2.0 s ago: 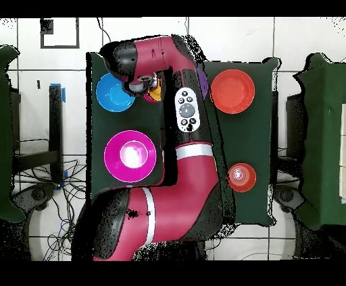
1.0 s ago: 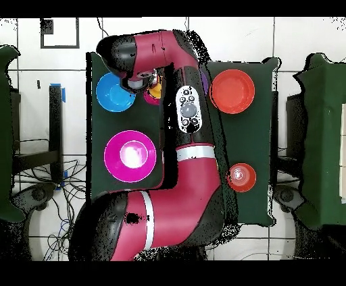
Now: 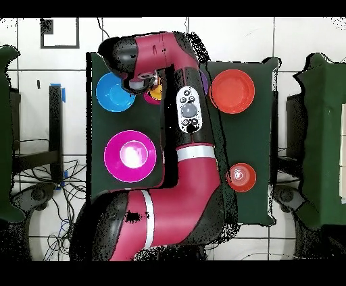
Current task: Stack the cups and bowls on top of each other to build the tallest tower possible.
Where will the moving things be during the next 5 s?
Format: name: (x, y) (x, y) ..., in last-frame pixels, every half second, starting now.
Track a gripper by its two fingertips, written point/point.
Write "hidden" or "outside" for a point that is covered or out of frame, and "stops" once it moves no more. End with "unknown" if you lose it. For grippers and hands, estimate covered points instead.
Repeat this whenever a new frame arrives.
small yellow cup: (157, 90) (158, 91) (159, 87) (159, 87) (160, 88) (162, 87) (162, 86) (163, 79) hidden hidden hidden
small dark pink bowl: (156, 91) (156, 91) (156, 91) (155, 90) (155, 89) (155, 88) (155, 90) (151, 100) (149, 102) stops
purple bowl: (188, 88) (188, 88) (189, 88) (189, 89) (191, 89) (192, 89) (192, 89) (192, 90) (192, 90) (193, 92) (193, 95)
gripper: (150, 88)/(150, 88) (150, 89)/(150, 89) (150, 83)/(150, 83) (150, 85)/(150, 85) (152, 86)/(152, 86) (153, 84)/(153, 84) (153, 84)/(153, 84) (152, 75)/(152, 75) (154, 72)/(154, 72) (165, 70)/(165, 70) (176, 69)/(176, 69)

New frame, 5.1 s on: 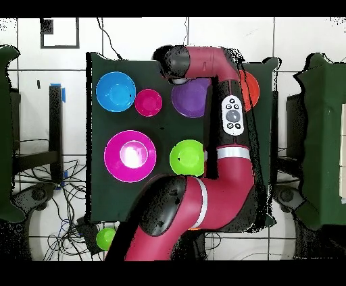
gripper: (176, 69)/(176, 69) (174, 69)/(174, 69) (175, 69)/(175, 69) (175, 69)/(175, 69) (177, 68)/(177, 68) (181, 62)/(181, 62) (183, 55)/(183, 55) (182, 57)/(182, 57) (179, 68)/(179, 68) (178, 73)/(178, 73) (180, 74)/(180, 74)

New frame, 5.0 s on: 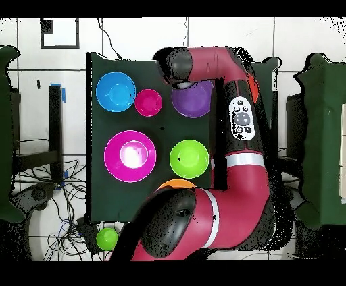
small yellow cup: hidden hidden hidden hidden hidden (207, 89) (203, 94) (201, 95) (203, 94) (202, 92) hidden
purple bowl: (193, 96) (193, 98) (193, 99) (193, 101) (193, 102) (191, 112) (189, 120) stops
gripper: (180, 74)/(180, 74) (181, 76)/(181, 76) (183, 76)/(183, 76) (188, 77)/(188, 77) (196, 78)/(196, 78) (197, 88)/(197, 88) (191, 97)/(191, 97) (189, 97)/(189, 97) (193, 96)/(193, 96) (191, 95)/(191, 95) (185, 95)/(185, 95)

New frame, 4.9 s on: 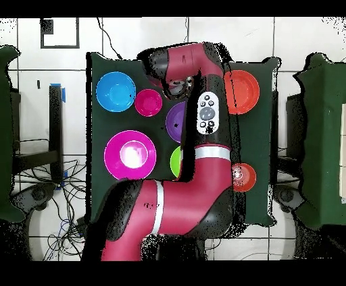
gripper: (186, 95)/(186, 95) (184, 96)/(184, 96) (188, 93)/(188, 93) (190, 90)/(190, 90) (191, 92)/(191, 92) (191, 94)/(191, 94) (192, 93)/(192, 93) (189, 93)/(198, 89) (190, 90)/(199, 86) (187, 91)/(197, 87) (185, 91)/(195, 87)

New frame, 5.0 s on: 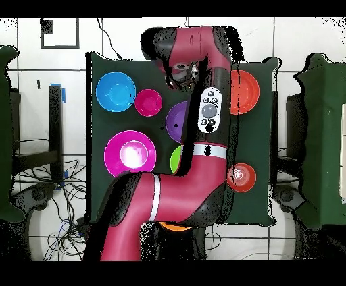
gripper: (185, 91)/(195, 87) (181, 89)/(192, 86) (170, 88)/(181, 84) (161, 89)/(172, 86) (152, 88)/(163, 86) (149, 89)/(159, 86) (150, 90)/(160, 88) (151, 97)/(160, 95) (151, 100)/(160, 97) (153, 99)/(159, 98) (154, 99)/(154, 99)

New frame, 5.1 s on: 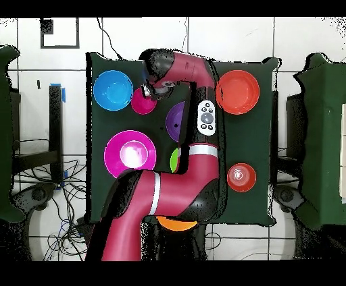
small dark pink bowl: (144, 101) (144, 101) (148, 99) (153, 95) (156, 88) (166, 78) (183, 81) (191, 84) (193, 89) (197, 92) (202, 93)
gripper: (154, 99)/(154, 99) (154, 102)/(154, 102) (161, 99)/(161, 99) (165, 95)/(165, 95) (167, 91)/(167, 91) (177, 82)/(177, 82) (195, 86)/(195, 86) (200, 90)/(200, 90) (201, 91)/(201, 91) (204, 94)/(204, 94) (209, 93)/(209, 93)

